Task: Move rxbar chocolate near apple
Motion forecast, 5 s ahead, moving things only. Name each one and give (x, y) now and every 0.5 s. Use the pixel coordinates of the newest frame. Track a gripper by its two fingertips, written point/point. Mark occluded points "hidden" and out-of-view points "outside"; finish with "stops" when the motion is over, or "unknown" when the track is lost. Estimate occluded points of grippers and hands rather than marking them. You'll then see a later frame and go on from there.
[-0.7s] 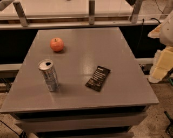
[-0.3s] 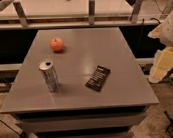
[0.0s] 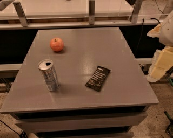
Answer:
black rxbar chocolate bar: (98, 78) (98, 78) (98, 78) (98, 78) (98, 78) (98, 78) (98, 78) (97, 80) (95, 80) (95, 80) (94, 79)
robot gripper with yellow fingers: (150, 80)/(148, 34) (131, 78)/(130, 38) (117, 80)/(117, 43) (106, 84)/(106, 49) (99, 89)/(101, 55) (96, 94)/(99, 59) (94, 93)/(99, 62) (93, 91)/(98, 67) (93, 89)/(96, 70) (92, 87)/(95, 71) (92, 86)/(94, 70)

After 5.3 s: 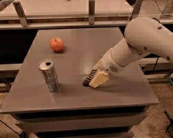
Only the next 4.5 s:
black rxbar chocolate bar: (94, 78) (92, 68) (87, 59) (80, 53) (72, 49) (69, 49) (69, 49) (68, 50) (68, 51) (68, 53)
robot gripper with yellow fingers: (91, 85)/(94, 69) (90, 75)/(92, 58) (85, 66)/(87, 50) (79, 59)/(80, 44) (71, 55)/(73, 42) (68, 54)/(70, 42) (67, 54)/(69, 42) (67, 55)/(69, 43) (67, 56)/(68, 44) (67, 60)/(71, 38)

